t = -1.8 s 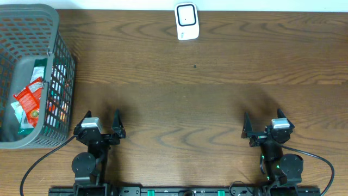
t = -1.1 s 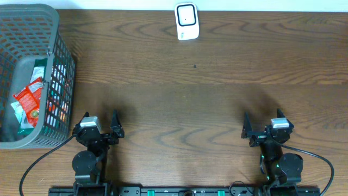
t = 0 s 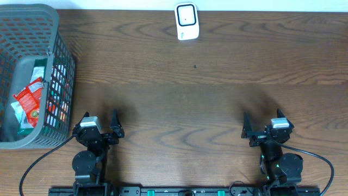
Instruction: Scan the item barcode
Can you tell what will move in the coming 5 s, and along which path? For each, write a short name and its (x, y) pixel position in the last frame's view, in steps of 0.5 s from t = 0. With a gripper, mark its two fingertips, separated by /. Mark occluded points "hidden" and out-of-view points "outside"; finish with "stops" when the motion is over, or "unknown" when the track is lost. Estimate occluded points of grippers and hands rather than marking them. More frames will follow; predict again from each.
red snack pouch: (32, 102) (32, 102) (32, 102) (32, 102) (32, 102) (32, 102) (32, 102) (32, 102) (32, 102) (31, 96) (14, 68)
robot's left gripper: (88, 113)/(114, 111) (88, 113)/(114, 111) (101, 113)/(125, 114) (83, 94)/(114, 94) (59, 42)/(92, 35) outside/(7, 59) (4, 107)/(23, 84) (21, 116)/(37, 95) (29, 113)/(45, 95) (37, 102)/(41, 97) outside

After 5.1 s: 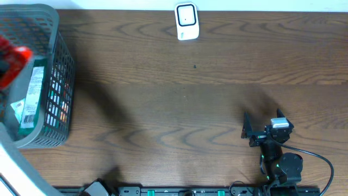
red snack pouch: (10, 61) (140, 66) (179, 80) (199, 93) (199, 96) (199, 96) (197, 96) (197, 95) (197, 89) (199, 82) (206, 80)
robot's left gripper: (1, 57)/(4, 53) (141, 62)/(145, 62) (191, 87)/(207, 90) (199, 87)/(201, 88) (202, 114)/(204, 114) (205, 90)/(207, 90) (197, 94)/(199, 94) (202, 91)/(206, 93) (200, 110)/(204, 112) (165, 83)/(176, 85) (181, 82)/(192, 83)

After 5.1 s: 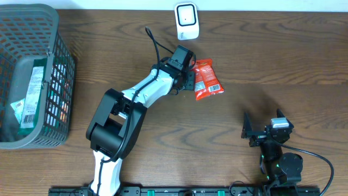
red snack pouch: (207, 79) (207, 79) (212, 82) (228, 99) stops
large green and white packet: (40, 97) (40, 97) (40, 97) (40, 97) (40, 97) (40, 97) (40, 97) (40, 97) (40, 95) (33, 86) (26, 76)
robot's left gripper: (183, 81)/(194, 82) (185, 75)/(200, 76) (195, 82)/(207, 82) (215, 95)/(227, 99) (187, 61)/(205, 62) (2, 56)/(19, 37) (13, 95)/(31, 75) (37, 104)/(58, 89) (45, 98)/(60, 91) (41, 99)/(60, 90) (48, 94)/(49, 94)

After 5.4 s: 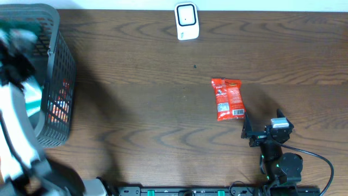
red snack pouch: (228, 99) (228, 99) (228, 99) (228, 99) (228, 99) (228, 99) (228, 99) (229, 99) (234, 99) (239, 100) (241, 100)
large green and white packet: (21, 68) (83, 64) (150, 73) (179, 90) (184, 93) (184, 93) (184, 93) (199, 95) (204, 96) (208, 97) (211, 98)
robot's left gripper: (19, 68)/(20, 67) (56, 61)/(58, 60) (164, 79)/(166, 79) (181, 88)/(199, 86) (166, 85)/(168, 85) (153, 90)/(155, 90) (163, 92)/(165, 92) (181, 100)/(184, 100) (192, 104)/(196, 105) (185, 96)/(192, 97) (82, 32)/(104, 24)

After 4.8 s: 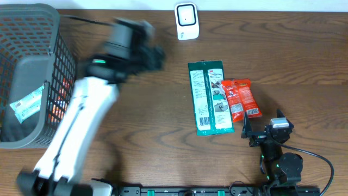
small orange packet: (60, 112) (60, 112) (60, 112) (60, 112) (60, 112) (57, 107) (78, 92) (105, 74) (160, 82) (181, 96) (188, 99)
robot's left gripper: (145, 56)/(162, 54) (20, 67)/(39, 48) (15, 102)/(30, 81) (38, 116)/(48, 102) (50, 121)/(59, 110) (56, 110)/(56, 109) (12, 76)/(13, 75) (98, 79)/(99, 79) (154, 82)/(155, 82) (173, 95)/(174, 95) (188, 98)/(188, 98)

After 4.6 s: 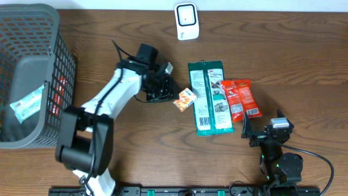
small orange packet: (185, 100) (189, 99) (193, 99) (197, 99) stops
red stick sachet: (60, 96) (60, 96) (60, 96) (60, 96) (60, 96) (60, 97) (60, 98) (44, 96) (35, 100) (42, 110) (43, 113)
robot's left gripper: (177, 98)/(178, 98) (187, 99)/(190, 97) (178, 86)/(192, 82) (52, 50)/(75, 37) (11, 87)/(31, 71) (44, 99)/(57, 90) (53, 105)/(65, 97) (49, 96)/(52, 94) (26, 100)/(32, 96) (25, 109)/(44, 95) (31, 114)/(47, 98)

